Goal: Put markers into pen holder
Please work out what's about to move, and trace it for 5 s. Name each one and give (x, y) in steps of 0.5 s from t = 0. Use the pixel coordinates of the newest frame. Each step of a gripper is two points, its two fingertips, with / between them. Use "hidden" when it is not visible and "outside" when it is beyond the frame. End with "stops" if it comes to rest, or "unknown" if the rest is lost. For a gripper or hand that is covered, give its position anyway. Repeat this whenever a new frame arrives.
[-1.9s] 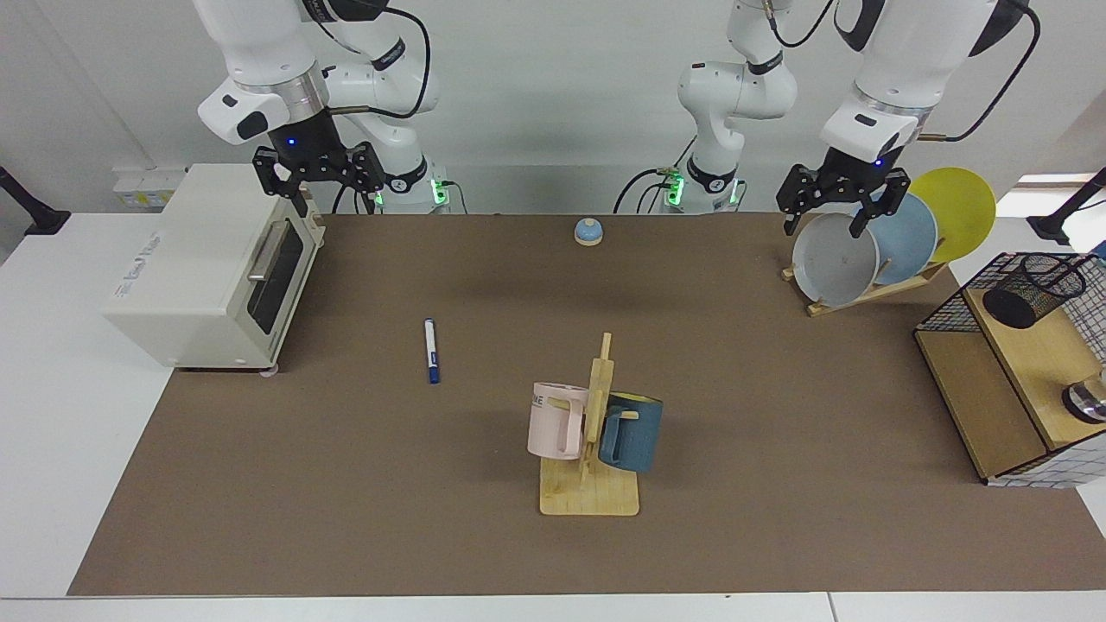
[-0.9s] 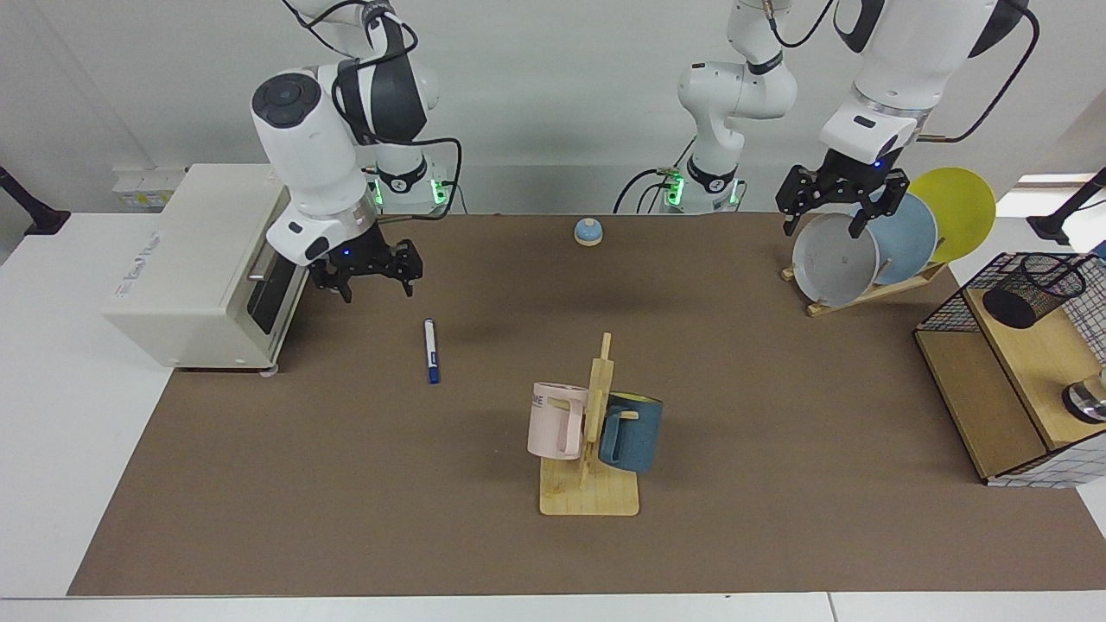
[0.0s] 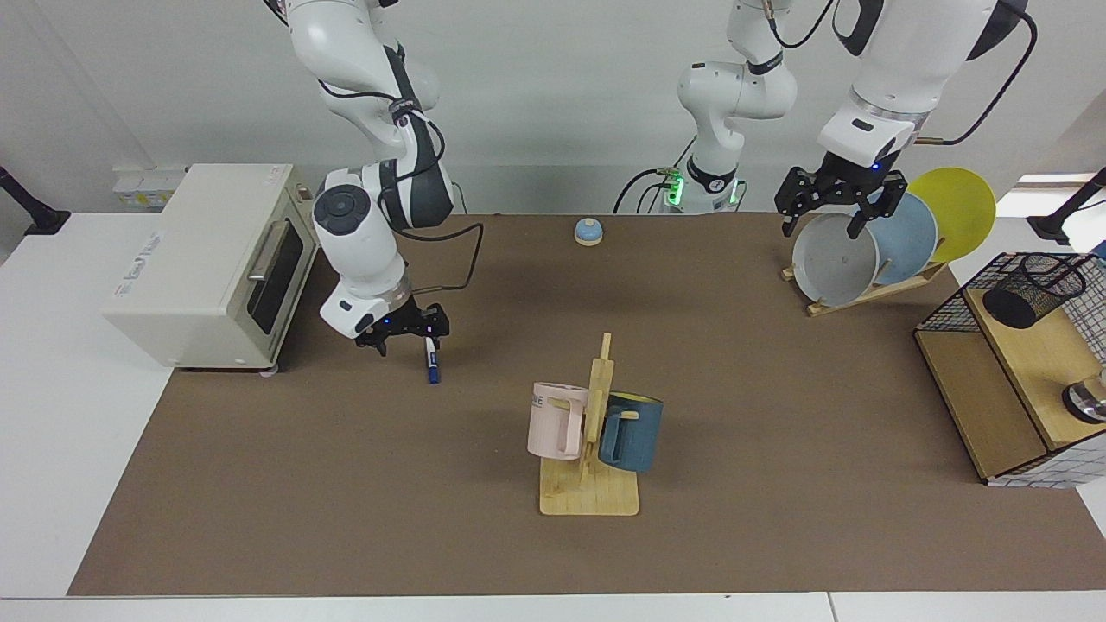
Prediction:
white marker with blue cap: (430, 351) (430, 351) (430, 351) (427, 352) (423, 348) (423, 329) (445, 296) (481, 257) (532, 237) (553, 224) (571, 212)
robot's left gripper: (788, 233)/(848, 235) (787, 234)/(847, 236) (787, 233)/(847, 235) (787, 233)/(847, 235) (788, 233)/(848, 235) (779, 232)/(839, 234) (757, 227)/(816, 233) (708, 210)/(764, 231) (654, 184)/(697, 222) (620, 160)/(651, 202) (602, 155)/(628, 196)
robot's right gripper: (387, 354)/(436, 347) (408, 366)/(453, 360) (417, 368)/(441, 364) (424, 368)/(432, 367) (420, 368)/(428, 367) (416, 334)/(426, 335) (431, 313)/(440, 315) (477, 269)/(485, 272) (531, 244)/(537, 248) (546, 233)/(552, 238) (562, 222)/(568, 227)

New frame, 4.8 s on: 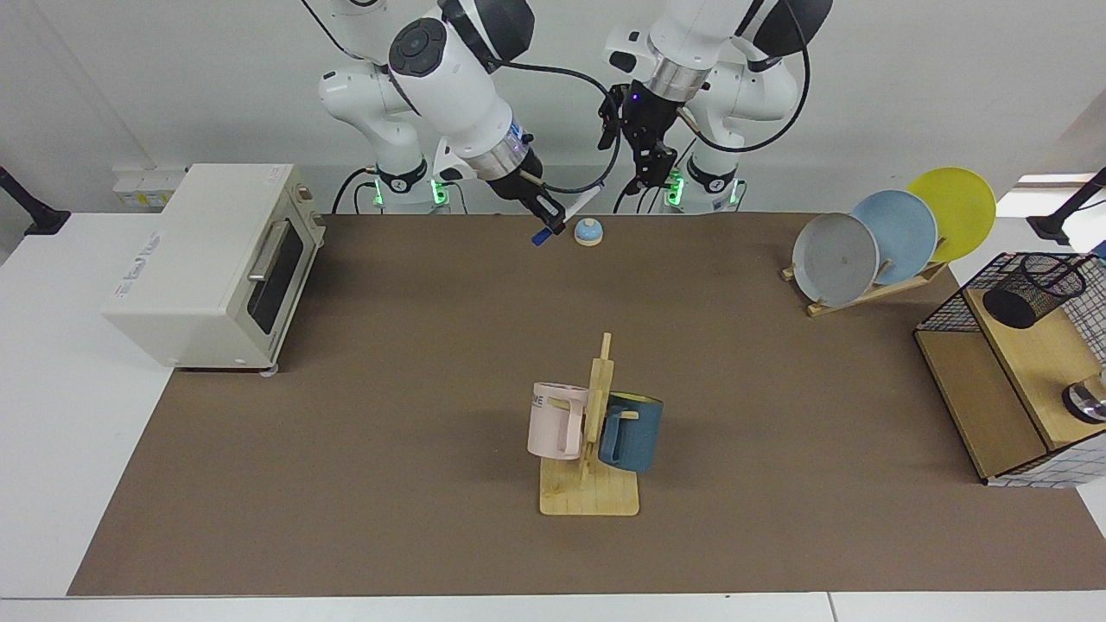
white marker with blue cap: (567, 214) (579, 209) (579, 209) (579, 207) (575, 203) (599, 214) (626, 225) (676, 234) (818, 249) (924, 244) (1040, 249)
robot's left gripper: (604, 150)/(631, 192) (591, 160)/(614, 200) (601, 186)/(607, 196) (600, 186)/(606, 195) (597, 185)/(602, 194) (616, 193)/(621, 201) (676, 213)/(683, 220) (801, 227)/(810, 234) (916, 212)/(925, 218) (1038, 215)/(1046, 223) outside
robot's right gripper: (555, 227)/(560, 232) (569, 219)/(574, 224) (569, 218)/(574, 223) (567, 216)/(577, 225) (540, 212)/(574, 237) (444, 253)/(487, 275) (349, 261)/(407, 268) (305, 245)/(366, 251) stops

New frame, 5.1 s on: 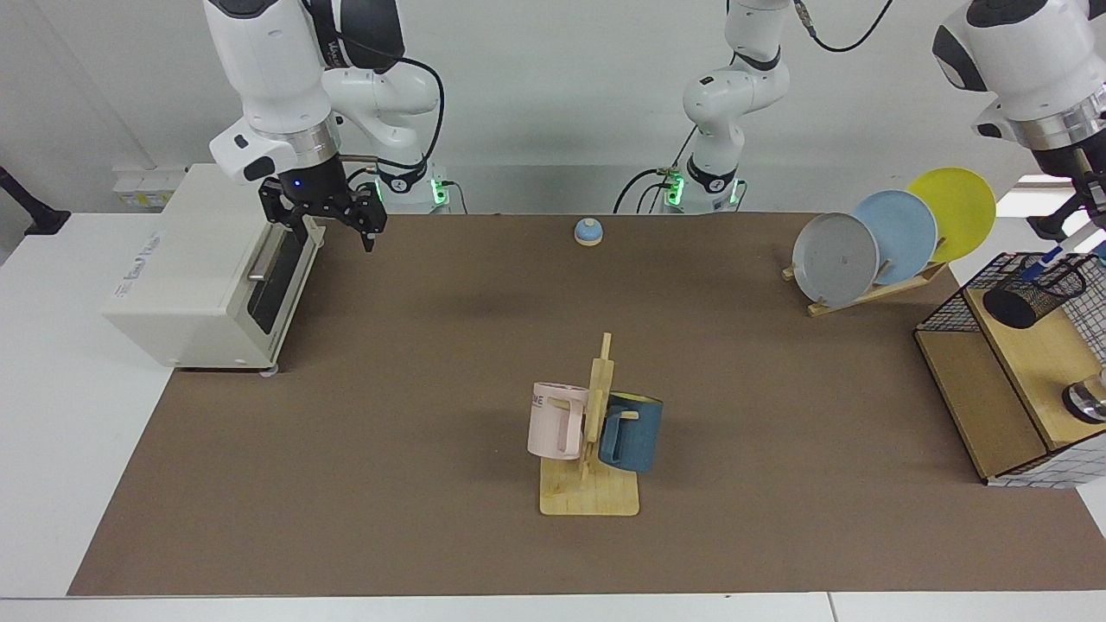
white marker with blue cap: (1059, 251) (1075, 250) (1090, 252) (1082, 266) (1064, 287) stops
robot's left gripper: outside outside outside outside outside (1054, 207)/(1088, 251) (952, 224)/(1018, 249) (906, 246)/(971, 246) (843, 260)/(897, 249) (838, 256)/(889, 243) (830, 246)/(882, 233)

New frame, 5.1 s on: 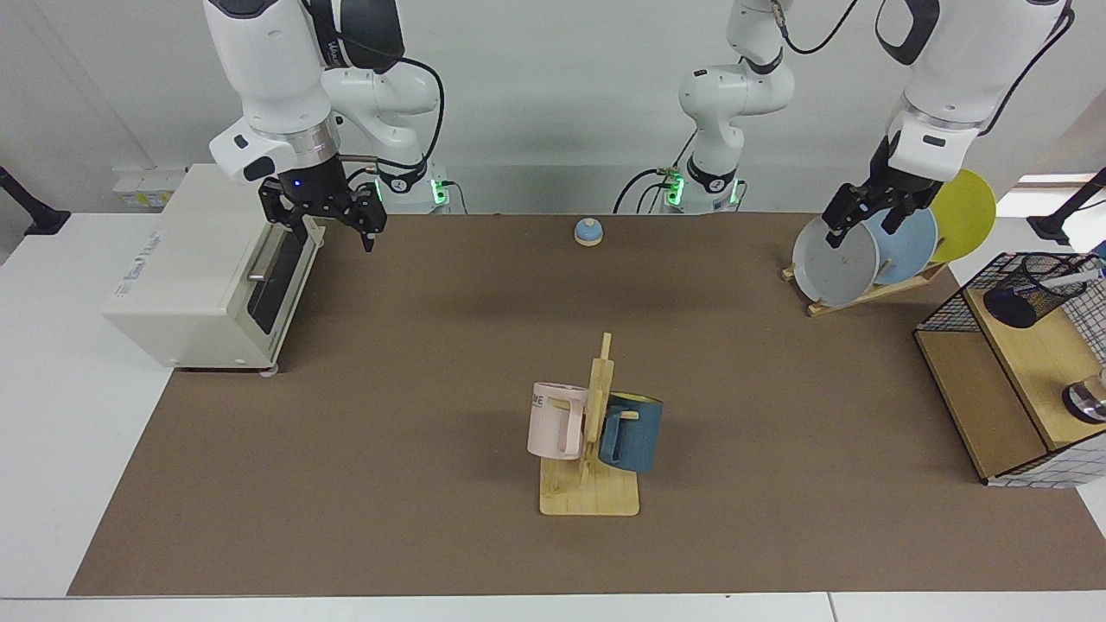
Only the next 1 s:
robot's left gripper: (834, 244)/(885, 231) (863, 239)/(915, 228) (853, 238)/(909, 230)

